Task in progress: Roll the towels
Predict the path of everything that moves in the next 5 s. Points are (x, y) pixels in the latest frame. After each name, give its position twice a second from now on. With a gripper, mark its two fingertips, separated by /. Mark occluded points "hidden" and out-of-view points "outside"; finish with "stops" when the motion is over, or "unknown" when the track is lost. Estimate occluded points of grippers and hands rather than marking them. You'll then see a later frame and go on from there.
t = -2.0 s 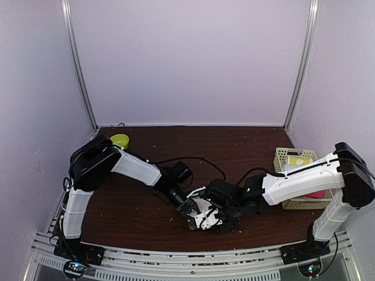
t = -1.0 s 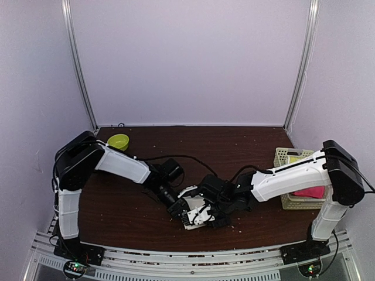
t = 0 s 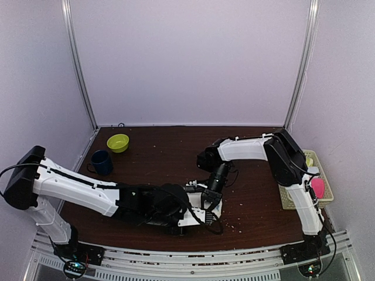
white towel: (203, 208) (205, 209) (208, 209) (211, 210) (210, 212) (208, 215) (210, 212) (210, 212) (210, 212) (208, 211) (205, 208)
robot's left gripper: (194, 213)/(193, 227) (198, 213)/(198, 225) (201, 217)/(201, 221) (205, 218)/(205, 222) (206, 223)/(206, 226) (205, 222)/(205, 224) (207, 220)/(208, 221) (207, 219)/(207, 220) (207, 219)/(207, 220) (187, 201)/(190, 204) (149, 144)/(161, 155)
robot's right gripper: (204, 217)/(205, 215) (207, 219)/(207, 218) (208, 218)/(209, 216) (227, 201)/(228, 197) (218, 204)/(220, 200) (212, 186)/(214, 182) (231, 139)/(229, 127) (224, 225)/(219, 212) (217, 224)/(214, 211) (212, 220)/(211, 214) (211, 213)/(210, 209)

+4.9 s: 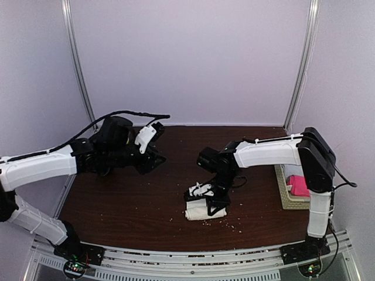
white towel: (205, 208) (205, 207) (206, 207) (206, 207) (207, 208) (209, 211) (209, 213) (216, 222) (220, 224) stops
robot's left gripper: (158, 153)/(165, 159) (161, 148)/(171, 164) (197, 195)/(199, 215) (200, 202)/(201, 217) (204, 209)/(204, 216) (203, 213)/(203, 219) (203, 214)/(203, 220) (210, 223)/(210, 228) (215, 226)/(215, 230) (215, 229)/(215, 231) (214, 230)/(215, 231)
robot's right gripper: (211, 214)/(210, 210) (210, 211)/(210, 209) (210, 211)/(210, 209) (210, 211)/(210, 209) (213, 209)/(212, 207) (225, 197)/(227, 192) (225, 207)/(226, 200) (218, 201)/(219, 195) (235, 123)/(234, 113) (238, 222)/(231, 209) (231, 235)/(226, 222)

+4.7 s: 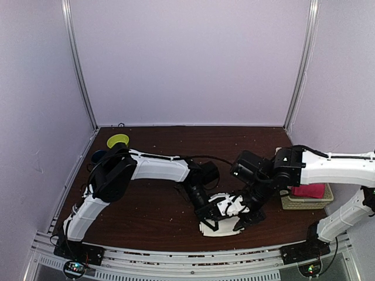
white towel: (221, 226) (221, 227) (222, 223) (245, 195) (291, 176) (315, 189) (312, 197) (314, 202) (316, 205) stops
pale green plastic basket: (303, 179) (303, 179) (303, 179) (303, 179) (303, 179) (303, 180) (304, 182) (306, 186) (307, 191) stops
pink rolled towel: (306, 187) (306, 187) (306, 187) (306, 187) (306, 187) (306, 188) (306, 188) (309, 190) (311, 193) stops
light blue rolled towel: hidden hidden (301, 172) hidden (301, 172) (301, 173) (302, 176) (304, 178) (304, 181) stops
yellow patterned rolled towel: hidden hidden (299, 161) (299, 161) (299, 161) (300, 162) (301, 165) (300, 167) (299, 170) stops
robot's left gripper: (215, 230)/(215, 231) (214, 230)/(215, 231) (204, 222)/(206, 226) (182, 188)/(186, 193) (181, 189)/(185, 194) (181, 189)/(185, 194) (181, 189)/(185, 195) (180, 190)/(184, 196) (180, 190)/(184, 196) (180, 190)/(184, 196) (168, 175)/(175, 182)
robot's right gripper: (234, 231)/(228, 218) (227, 233)/(223, 219) (221, 230)/(220, 222) (239, 194)/(238, 187) (305, 173)/(305, 166) (317, 191)/(316, 185) (312, 203)/(310, 197) (320, 207)/(315, 196) (328, 208)/(318, 189) (328, 188)/(317, 167) (270, 149)/(278, 130)

